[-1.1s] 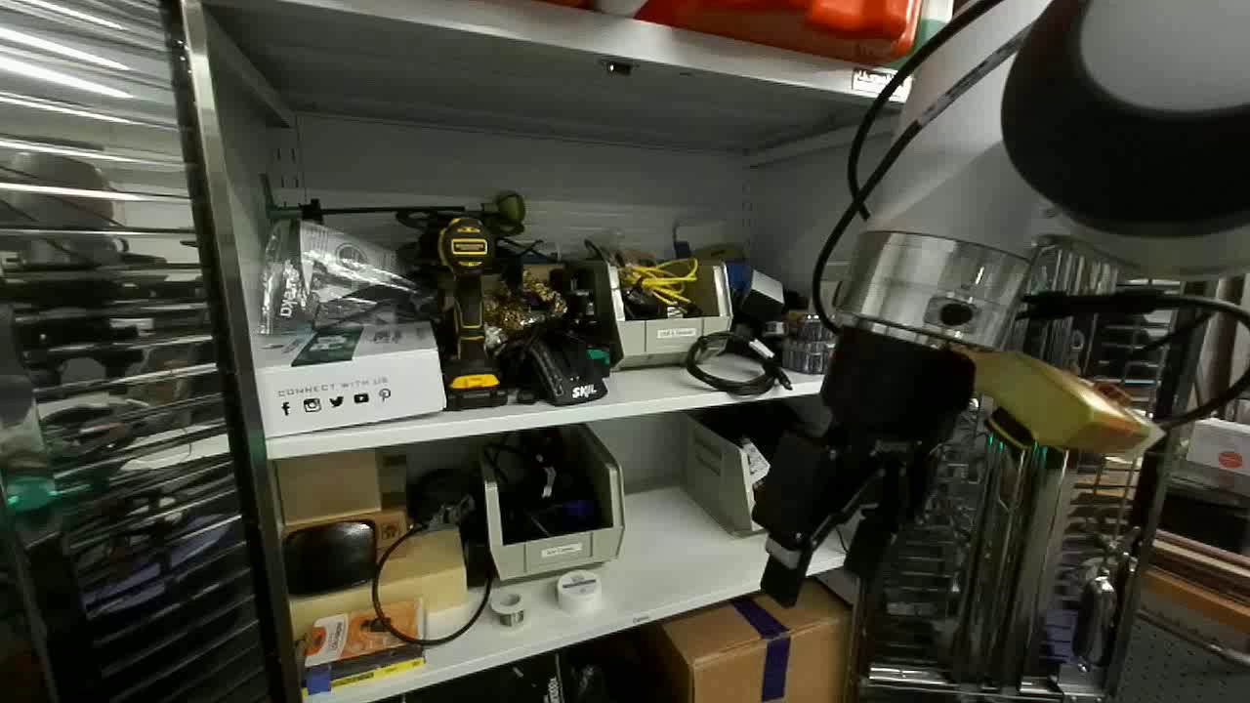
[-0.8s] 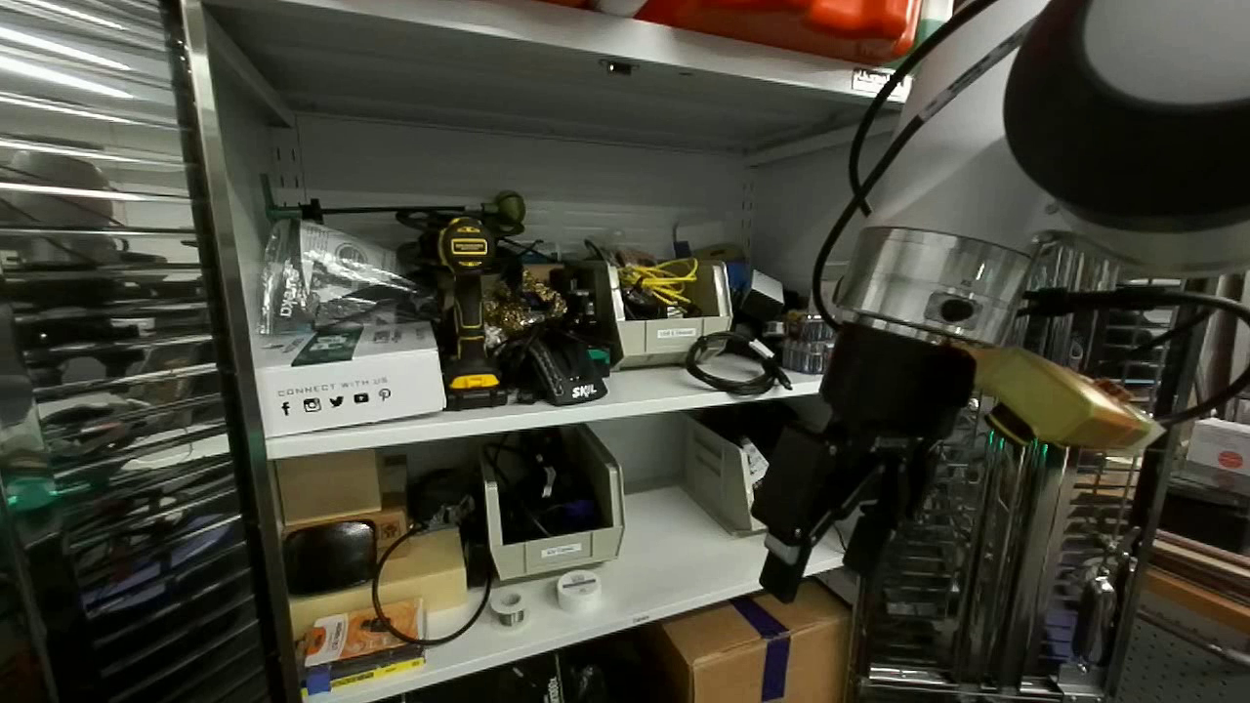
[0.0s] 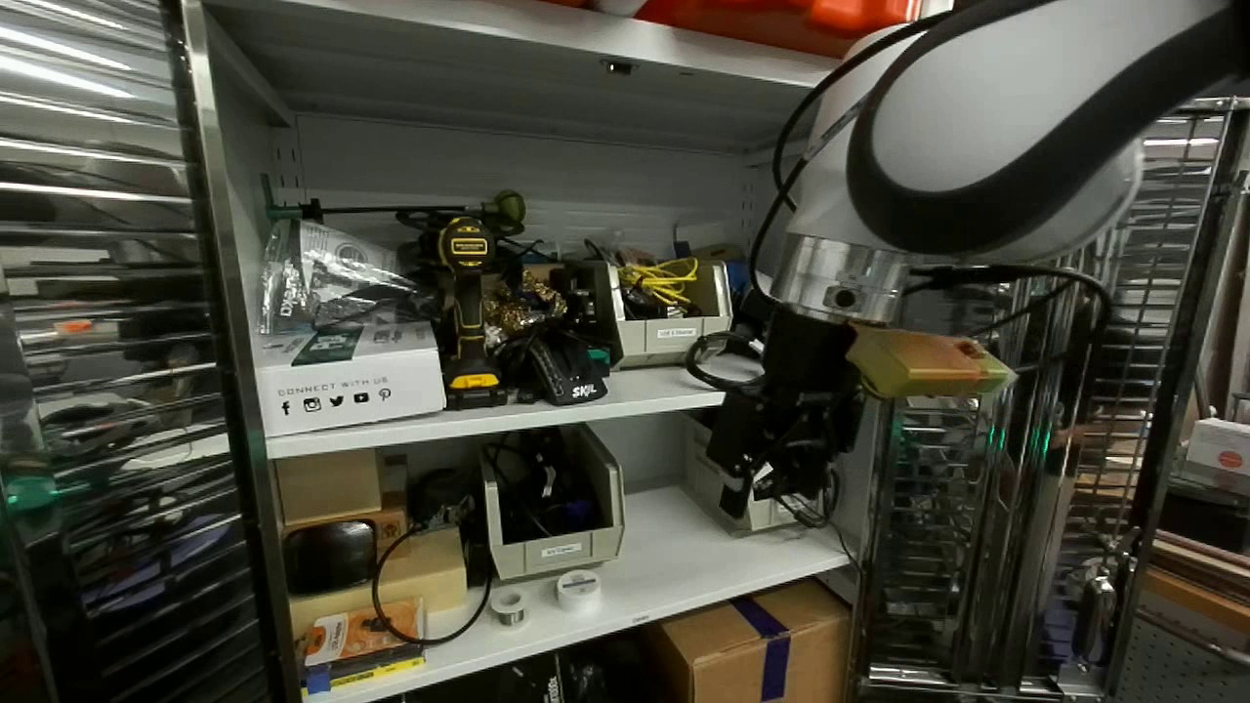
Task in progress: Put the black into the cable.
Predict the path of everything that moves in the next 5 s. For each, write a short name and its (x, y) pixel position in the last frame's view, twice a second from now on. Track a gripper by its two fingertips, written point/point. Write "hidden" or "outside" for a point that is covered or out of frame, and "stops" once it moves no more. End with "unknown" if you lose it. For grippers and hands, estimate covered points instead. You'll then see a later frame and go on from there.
coiled black cable: (736, 363) (736, 363) (736, 363) (736, 363) (736, 363) (726, 366) (727, 374) (734, 339) (741, 286) (707, 249) (687, 254)
gripper: (802, 495)/(734, 514) (724, 421)/(662, 431) (704, 355)/(646, 354) (721, 348)/(665, 350) (718, 368)/(663, 370) (688, 382)/(664, 384) (689, 386)/(680, 387) (677, 356)/(669, 356) (704, 280)/(696, 280) (670, 235)/(662, 234) (644, 228)/(637, 227)

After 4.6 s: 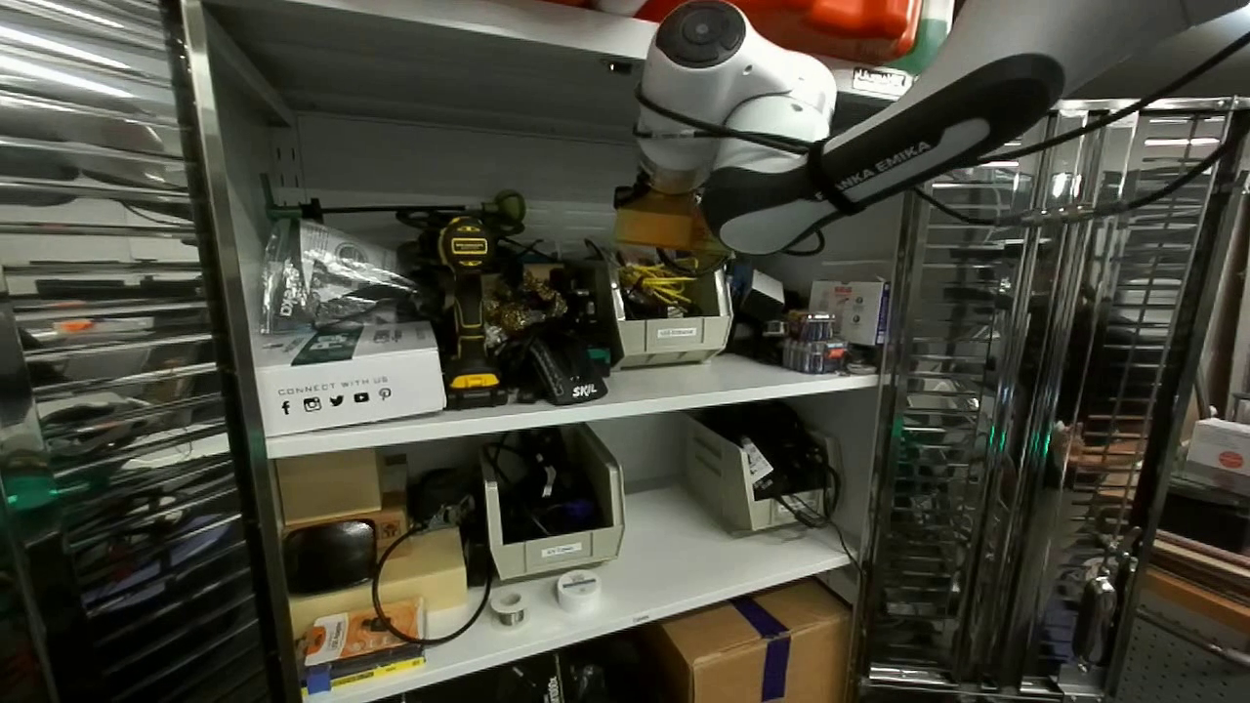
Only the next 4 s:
coiled black cable: (699, 242) (684, 257) (669, 273) (656, 285) stops
gripper: (660, 232)/(653, 231) (644, 232)/(637, 231) (634, 254)/(629, 252) (619, 276)/(611, 273) (644, 280)/(609, 273) (652, 251)/(600, 254) (599, 206)/(545, 221) (608, 243)/(549, 268) (698, 292)/(625, 320)

